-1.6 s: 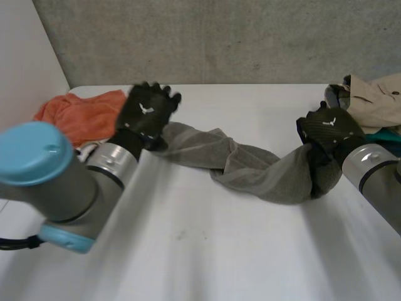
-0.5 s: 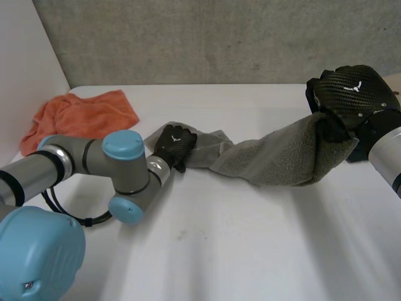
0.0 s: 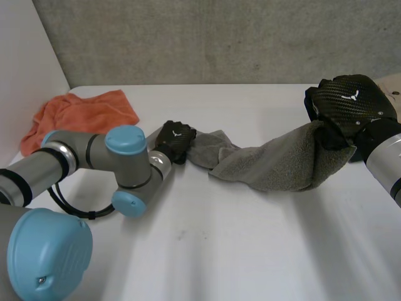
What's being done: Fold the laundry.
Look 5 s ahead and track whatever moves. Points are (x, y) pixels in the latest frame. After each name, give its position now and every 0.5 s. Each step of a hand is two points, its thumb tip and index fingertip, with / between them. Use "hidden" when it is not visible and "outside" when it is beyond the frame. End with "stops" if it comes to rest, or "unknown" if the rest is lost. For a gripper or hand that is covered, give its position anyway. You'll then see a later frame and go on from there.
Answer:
grey towel: (260, 157) (242, 166) (223, 175) (219, 180) (219, 183) (219, 189) (219, 16) (210, 152) (212, 156) stops
left robot hand: (183, 161)/(194, 137) (171, 156)/(183, 130) (158, 152)/(172, 123) (147, 149)/(159, 119) (138, 162)/(149, 135) (129, 181)/(138, 161) outside (140, 175)/(148, 156) (125, 190)/(133, 164) (110, 204)/(119, 172) (101, 196)/(110, 166)
right robot hand: (323, 141)/(311, 116) (309, 165)/(297, 125) (295, 190)/(282, 135) (256, 248)/(235, 205) (285, 227)/(264, 196) (341, 189)/(321, 163) outside (323, 187)/(312, 162) (328, 188)/(319, 165) (334, 190)/(326, 168) (335, 192)/(329, 171)

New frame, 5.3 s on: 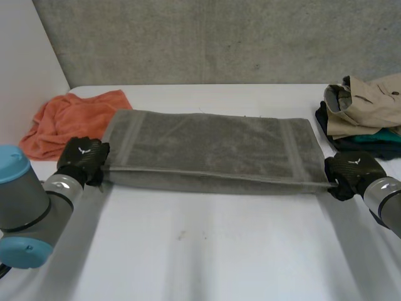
grey towel: (214, 152) (212, 216) (224, 173) (222, 174) (221, 176) (244, 184) (234, 177) (231, 183) (229, 189) (212, 195) (208, 196)
left robot hand: (98, 182)/(107, 156) (83, 271)/(101, 248) (130, 141)/(135, 125) (129, 159)/(140, 124) (128, 177)/(145, 122) (117, 173)/(132, 114) (107, 170)/(121, 109) (126, 175)/(144, 113) (146, 179)/(167, 116) (136, 163)/(154, 99) (180, 208)/(191, 150)
right robot hand: (333, 193)/(328, 172) (368, 259)/(338, 232) (328, 161)/(318, 143) (331, 187)/(319, 159) (333, 213)/(320, 176) (357, 175)/(341, 149) (255, 149)/(235, 124) (279, 169)/(261, 143) (302, 188)/(286, 162) (225, 200)/(193, 158) (227, 206)/(207, 161)

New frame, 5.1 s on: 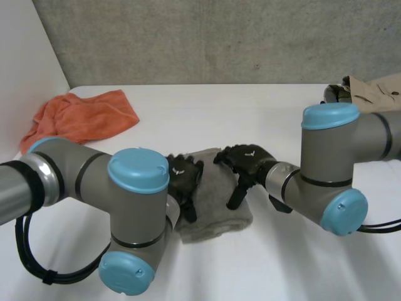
grey towel: (208, 196) (208, 196) (207, 193) (216, 161) (293, 80) (361, 95) (374, 95) stops
orange towel: (76, 124) (76, 124) (76, 124) (76, 124) (76, 124) (76, 124) (76, 124) (76, 124) (76, 124) (79, 123) (133, 133)
left robot hand: (192, 219)/(200, 163) (190, 181)/(208, 115) (198, 164)/(241, 89) (196, 165)/(239, 91) (190, 159)/(229, 85) (189, 161)/(228, 87) (189, 158)/(228, 83) (166, 149)/(200, 77) (59, 136)/(69, 94) (66, 144)/(73, 117) (154, 124)/(164, 100)
right robot hand: (231, 206)/(216, 161) (243, 198)/(219, 147) (225, 231)/(198, 184) (233, 180)/(214, 153) (304, 84)/(292, 57) (374, 119)/(368, 93) (395, 119)/(383, 75) outside (271, 201)/(241, 147) (281, 214)/(250, 161) (300, 198)/(276, 145)

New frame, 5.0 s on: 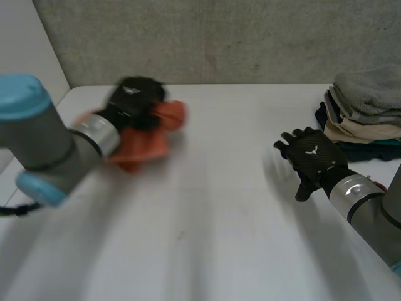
orange towel: (133, 133) (229, 221) (229, 221) (227, 214) (226, 207) (210, 177) (194, 147) (189, 162) (185, 176) (189, 187) (206, 193)
left robot hand: (154, 124)/(164, 100) (190, 179)/(217, 117) (154, 221)/(182, 167) (163, 187)/(184, 146) (172, 152)/(186, 124) (157, 119)/(170, 87) (143, 85)/(154, 50) (128, 104)/(137, 73) (114, 123)/(121, 96) (103, 147)/(110, 122) (96, 176)/(107, 152)
right robot hand: (300, 198)/(276, 145) (314, 186)/(296, 132) (311, 250)/(269, 196) (309, 229)/(277, 173) (307, 207)/(284, 150) (301, 192)/(284, 150) (294, 177)/(283, 150) (290, 199)/(275, 164) (286, 220)/(268, 178) (296, 222)/(275, 181) (329, 193)/(306, 166)

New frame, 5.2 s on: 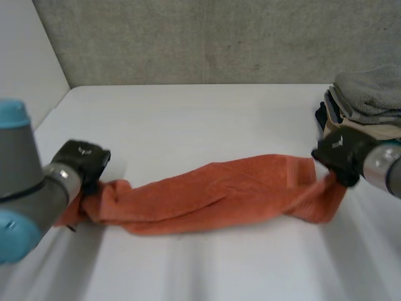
orange towel: (213, 196) (219, 9) (212, 158) (212, 199) (214, 199) (214, 201) (214, 201) (214, 201) (214, 201) (216, 201) (214, 174)
left robot hand: (94, 188)/(106, 164) (62, 26)/(63, 3) (100, 130)/(103, 101) (104, 191)/(115, 154) (95, 234)/(117, 190) (100, 221)/(115, 192) (99, 223)/(115, 191) (95, 215)/(113, 187) (98, 231)/(114, 194) (98, 212)/(112, 187) (67, 160)/(79, 135)
right robot hand: (341, 182)/(318, 160) outside (323, 145)/(311, 122) (326, 147)/(315, 123) (330, 149)/(320, 124) (330, 155)/(319, 129) (329, 157)/(318, 130) (333, 153)/(320, 126) (331, 157)/(318, 130) (328, 163)/(315, 137) (368, 133)/(349, 105)

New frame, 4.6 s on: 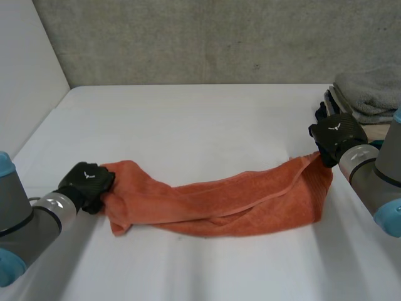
orange towel: (216, 201) (213, 167) (218, 122) (218, 127) (217, 144) (213, 156) (204, 160) (196, 164) (199, 177) (210, 59) (212, 120)
left robot hand: (98, 208)/(111, 185) (59, 149)/(71, 122) (75, 93)/(85, 70) (83, 115)/(93, 91) (90, 156)/(100, 130) (87, 173)/(98, 147) (71, 155)/(81, 130) (55, 138)/(65, 114) (65, 136)/(74, 116) (68, 66)/(72, 44) (80, 142)/(89, 119)
right robot hand: (327, 164)/(315, 138) (378, 125)/(357, 97) (355, 62)/(344, 34) (345, 89)/(334, 62) (337, 138)/(325, 113) (341, 159)/(328, 134) (364, 136)/(352, 112) (387, 114)/(376, 90) (377, 118)/(360, 94) (358, 55)/(349, 32) (341, 148)/(326, 124)

